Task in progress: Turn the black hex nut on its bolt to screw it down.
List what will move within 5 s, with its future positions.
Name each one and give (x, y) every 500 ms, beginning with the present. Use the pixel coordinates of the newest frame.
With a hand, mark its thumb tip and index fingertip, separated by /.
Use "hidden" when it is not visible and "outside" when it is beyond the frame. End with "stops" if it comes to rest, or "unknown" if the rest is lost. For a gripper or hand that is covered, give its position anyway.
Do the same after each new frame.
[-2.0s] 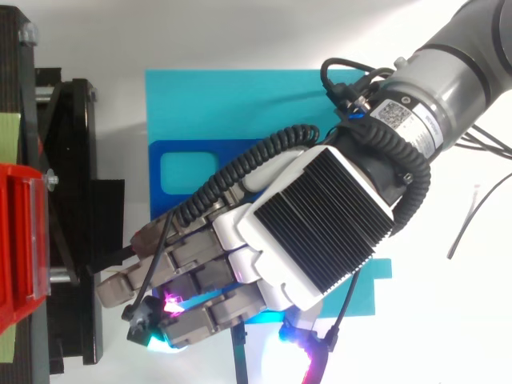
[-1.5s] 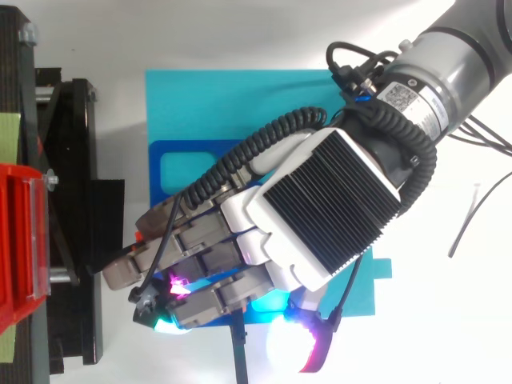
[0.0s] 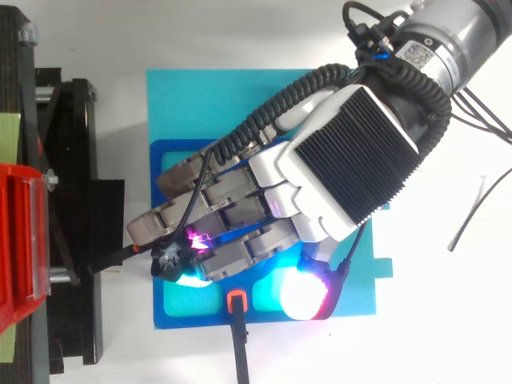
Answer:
five-fingered robot hand: (302, 302)/(188, 277) (312, 298)/(189, 263) (320, 270)/(192, 237) (332, 242)/(208, 207) (315, 263)/(197, 246) (290, 297)/(180, 301) (267, 316)/(158, 327) (257, 289)/(127, 254) (268, 288)/(132, 254) (274, 263)/(147, 234) (272, 258)/(155, 211)

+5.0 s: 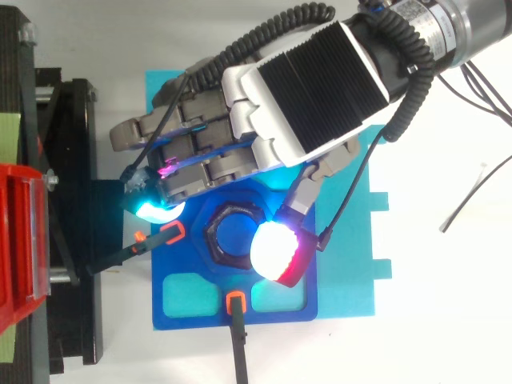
five-fingered robot hand: (272, 258)/(155, 211) (280, 264)/(155, 220) (283, 261)/(159, 229) (283, 267)/(165, 242) (281, 272)/(169, 250) (278, 273)/(174, 257) (280, 271)/(177, 253) (281, 266)/(179, 247) (285, 272)/(181, 251) (300, 289)/(188, 265) (315, 307)/(194, 278)

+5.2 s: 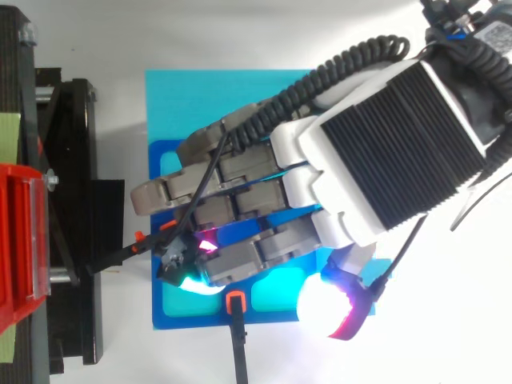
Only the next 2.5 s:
five-fingered robot hand: (322, 314)/(197, 284) (390, 293)/(256, 245) (433, 268)/(308, 198) (424, 222)/(301, 137) (425, 188)/(292, 118) (426, 177)/(294, 123)

